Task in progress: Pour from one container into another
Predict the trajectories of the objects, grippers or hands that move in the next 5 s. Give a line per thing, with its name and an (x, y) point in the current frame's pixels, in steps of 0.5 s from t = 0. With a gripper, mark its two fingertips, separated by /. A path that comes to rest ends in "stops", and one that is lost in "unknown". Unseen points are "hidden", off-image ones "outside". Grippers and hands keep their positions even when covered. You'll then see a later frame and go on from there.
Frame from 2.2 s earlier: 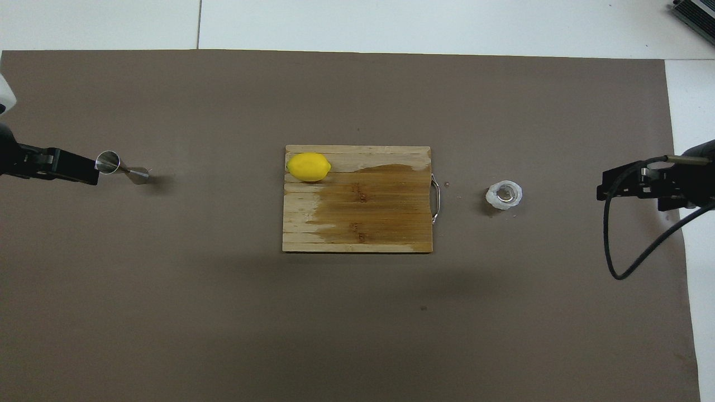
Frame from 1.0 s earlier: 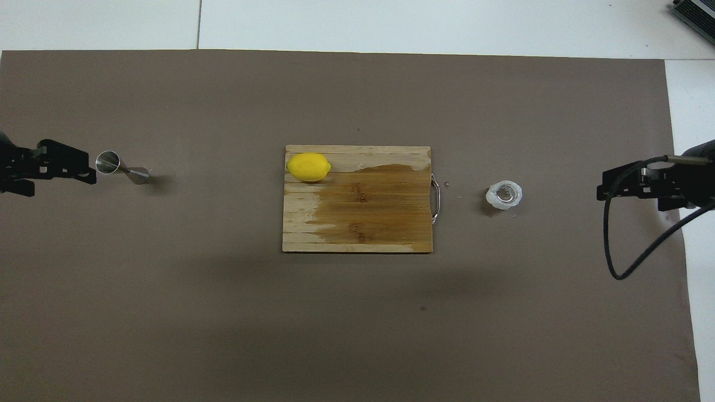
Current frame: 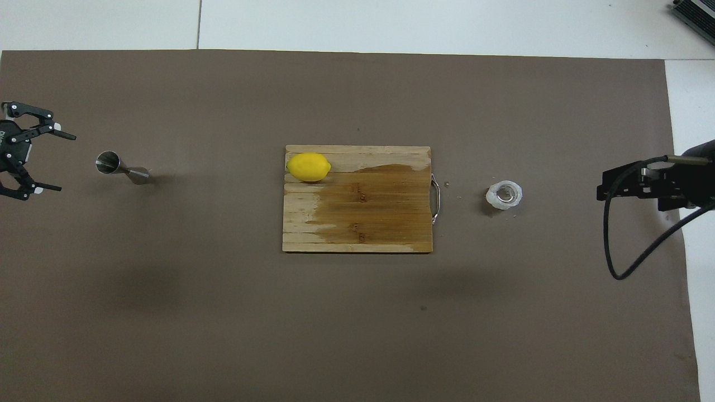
metal jigger: (122, 169) (122, 169) (122, 169) (122, 169) (122, 169) (122, 169) (118, 165) (159, 158) (238, 162) (293, 170) (330, 173)
robot's left gripper: (69, 138)/(56, 185) (63, 136)/(65, 179) (75, 139)/(85, 177) (98, 153)/(110, 187) (111, 155)/(124, 188) (119, 154)/(131, 185) (131, 158)/(134, 163) (179, 151)/(181, 156) (260, 154)/(261, 159) (317, 156)/(320, 160) (350, 167)/(354, 170)

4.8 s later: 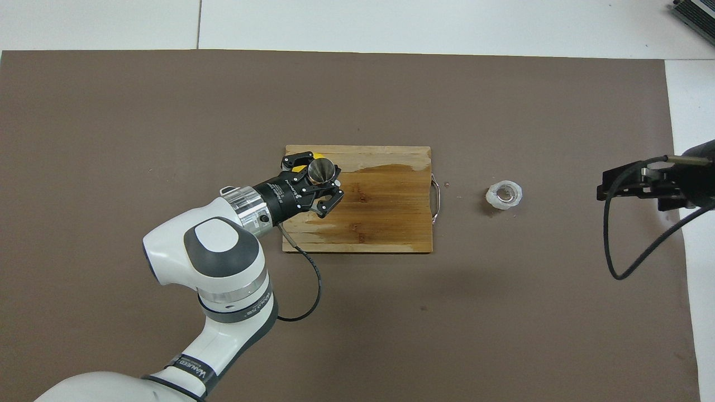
metal jigger: (323, 174) (340, 172) (357, 185) (356, 184) (352, 189) stops
robot's left gripper: (337, 163)/(341, 167) (354, 163)/(357, 166) (368, 175)/(371, 178) (357, 162)/(375, 183) (343, 147)/(371, 180) (344, 119)/(370, 163) (355, 102)/(359, 151) (345, 105)/(328, 148) (293, 139)/(255, 163) (192, 164)/(145, 173) (118, 177)/(62, 176)
robot's right gripper: (660, 203)/(602, 193) (660, 203)/(602, 193) (660, 203)/(602, 193) (660, 203)/(602, 193) (660, 203)/(602, 193) (660, 203)/(602, 193) (672, 207)/(614, 196) (664, 208)/(611, 218) (673, 183)/(641, 220) (616, 175)/(607, 218) (546, 166)/(545, 207)

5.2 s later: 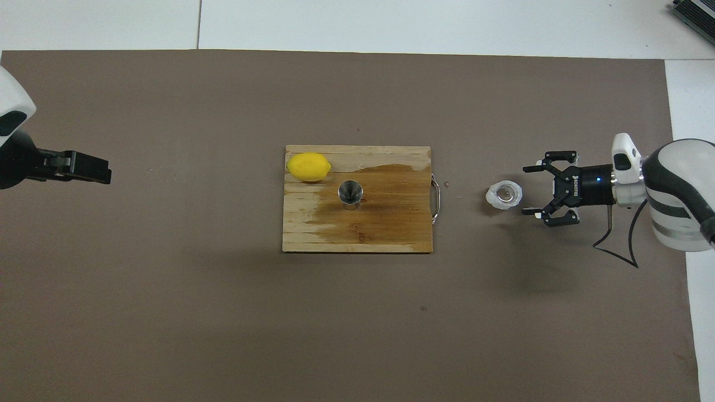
small clear glass: (504, 195) (503, 196) (500, 193) (479, 180) (424, 174) (381, 185) (365, 194) (362, 185) (359, 176) (413, 163) (474, 174)
robot's right gripper: (524, 171)/(523, 210) (500, 182)/(501, 220) (489, 189)/(489, 208) (467, 173)/(466, 193) (418, 167)/(415, 188) (378, 181)/(374, 204) (377, 185)/(374, 207) (376, 179)/(373, 201) (365, 167)/(359, 190) (404, 149)/(399, 172) (464, 164)/(460, 185)

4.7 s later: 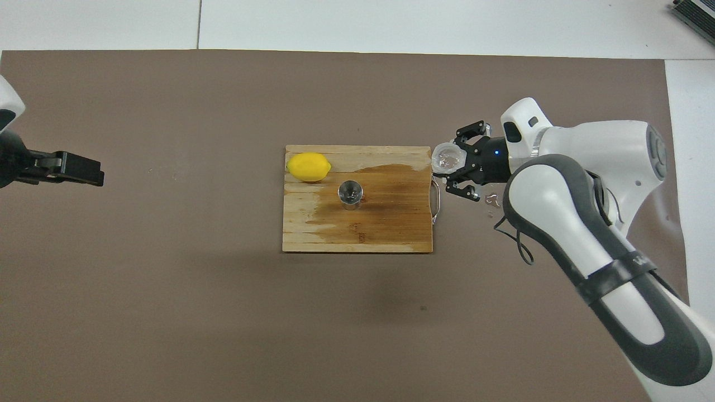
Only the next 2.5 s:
small clear glass: (448, 159) (496, 186) (505, 200) stops
robot's right gripper: (437, 151)/(432, 173) (482, 175)/(479, 195) (493, 189)/(490, 210) (501, 175)/(498, 215) (518, 185)/(512, 226) (564, 208)/(539, 238)

